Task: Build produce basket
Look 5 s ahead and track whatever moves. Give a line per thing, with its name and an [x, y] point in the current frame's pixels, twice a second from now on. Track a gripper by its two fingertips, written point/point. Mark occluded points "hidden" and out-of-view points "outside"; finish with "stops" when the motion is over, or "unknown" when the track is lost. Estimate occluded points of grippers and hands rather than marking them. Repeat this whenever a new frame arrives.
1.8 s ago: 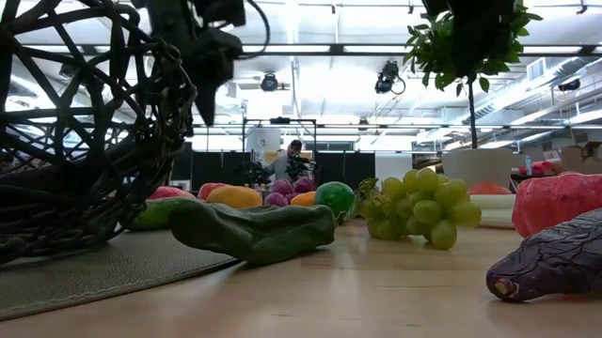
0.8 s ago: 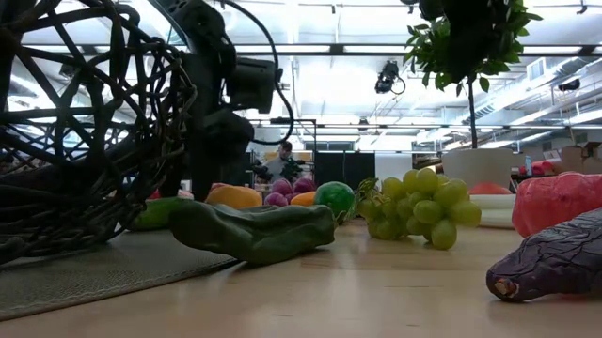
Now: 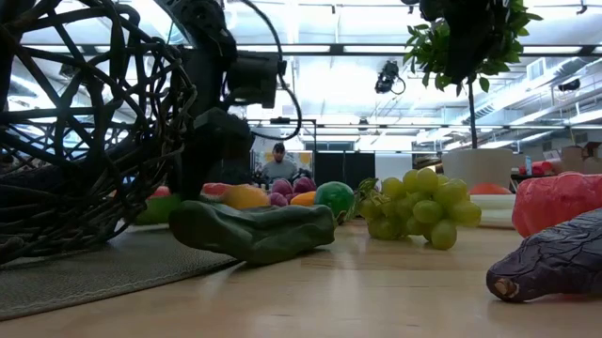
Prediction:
small green cucumber: [163, 209] [252, 100] [183, 81] [114, 62] [58, 47] hidden hidden hidden hidden hidden hidden
yellow lemon: [244, 206] [270, 207] stops
robot's left gripper: [180, 209]/[188, 207] [249, 100]/[257, 91] [167, 5]/outside outside outside [53, 51]/outside [205, 52]/[211, 13] [250, 50]/[269, 6] [285, 60]/[308, 13] [308, 103]/[336, 62] [299, 119]/[326, 81]
robot's right gripper: [448, 77]/[454, 85] [442, 78]/[450, 85] [423, 70]/[431, 78] [417, 56]/[424, 68] [421, 66]/[433, 79] [388, 77]/[412, 99] [387, 119]/[434, 149] [402, 161]/[443, 186] [470, 111]/[488, 133] [557, 120]/[582, 146] outside

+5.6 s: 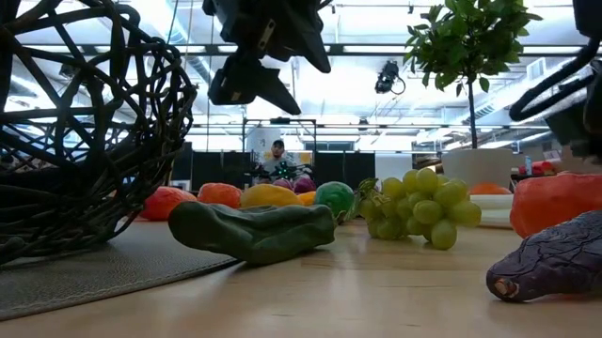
light green gourd: hidden hidden hidden [478, 3] hidden hidden hidden hidden hidden hidden [17, 158]
robot's left gripper: [296, 112]/[325, 69] [295, 107]/[322, 63] [370, 9]/outside outside outside outside outside outside outside outside outside
robot's right gripper: outside outside [527, 44]/[527, 61] outside outside outside outside outside outside/[433, 16] outside/[456, 23] outside/[513, 19]

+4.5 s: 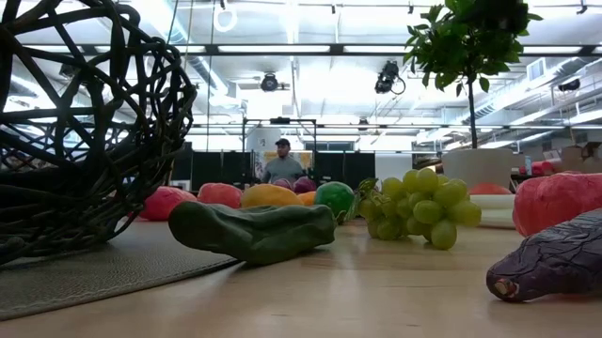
light green gourd: hidden [17, 158] [15, 165] [13, 171] stops
bunch of green grapes: [420, 207] [420, 207] [420, 207] [420, 207] [420, 207] [420, 207] [420, 207] [426, 207] [436, 203] [416, 130] [313, 4]
robot's left gripper: outside outside [151, 15]/outside [265, 49]/[290, 13] [303, 118]/[338, 84] [354, 160]/[395, 125] [373, 199]/[418, 170] [360, 230]/[406, 208] [380, 214]/[399, 202] [391, 113]/[397, 105] outside
robot's right gripper: outside/[456, 23] outside/[513, 19] outside/[531, 27] [538, 25]/[544, 59] [519, 17]/[540, 50] [544, 30]/[564, 60] [551, 27]/[562, 59] [562, 27]/[567, 60] [555, 31]/[563, 62] [540, 38]/[550, 66] [527, 40]/[536, 66]

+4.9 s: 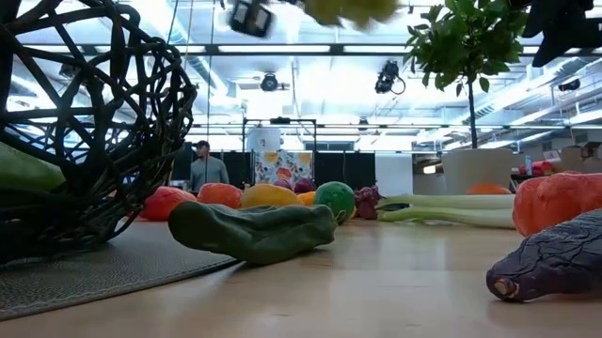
bunch of green grapes: [350, 2] [167, 11] hidden hidden hidden hidden hidden hidden hidden hidden hidden
dark green pepper: [252, 231] [252, 231] [252, 231] [252, 231] [252, 231] [252, 231] [252, 231] [252, 231] [255, 229] [261, 224] [267, 220]
robot's left gripper: outside outside outside outside [375, 2]/outside [324, 55]/[342, 25] [342, 64]/[363, 35] [315, 155]/[343, 131] [279, 200]/[331, 164] [260, 237]/[317, 208] [264, 241]/[305, 223]
robot's right gripper: [527, 40]/[537, 67] [528, 34]/[532, 62] outside/[523, 29] outside/[520, 16] outside/[516, 11] outside/[493, 25] outside/[507, 39] [514, 2]/[506, 47] [521, 15]/[512, 57] stops

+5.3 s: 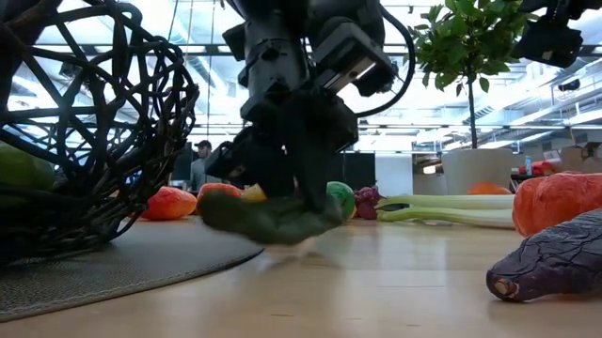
dark green pepper: [271, 217] [329, 44] hidden hidden hidden hidden hidden hidden hidden hidden hidden
robot's left gripper: [291, 224]/[312, 211] [357, 53]/[371, 34] outside outside [127, 56]/[132, 20] [237, 18]/outside [369, 5]/outside [457, 57]/outside [483, 133]/[543, 66] [518, 127]/outside [512, 161]/outside
robot's right gripper: [519, 17]/[512, 58] [521, 17]/[513, 58] [520, 21]/[514, 60] [524, 17]/[518, 58] [547, 3]/[544, 51] [528, 13]/[533, 59] outside/[542, 26] outside/[538, 41] outside/[579, 10] outside/[597, 39] outside

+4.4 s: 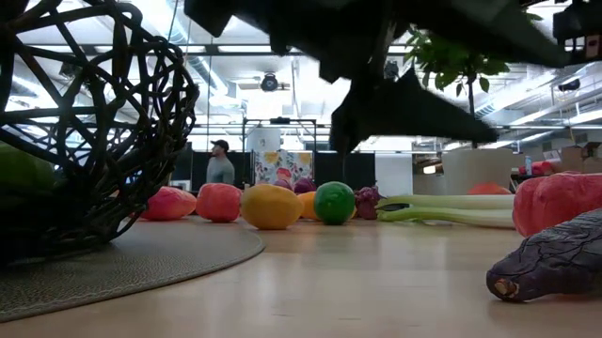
purple eggplant: [572, 256] [572, 256] [572, 256] [572, 256] [572, 256] [572, 256] [572, 256] [547, 243] [509, 86] [432, 31] [402, 26]
robot's left gripper: [510, 132]/[591, 47] [514, 137]/outside [526, 225]/outside [533, 161]/outside [399, 102]/[424, 52] outside outside outside outside outside [357, 15]/outside
robot's right gripper: outside/[594, 27] outside outside outside outside/[582, 61] outside/[576, 184] outside/[580, 243] outside [555, 80]/[527, 100] [473, 31]/[465, 53] [431, 18]/[428, 42]

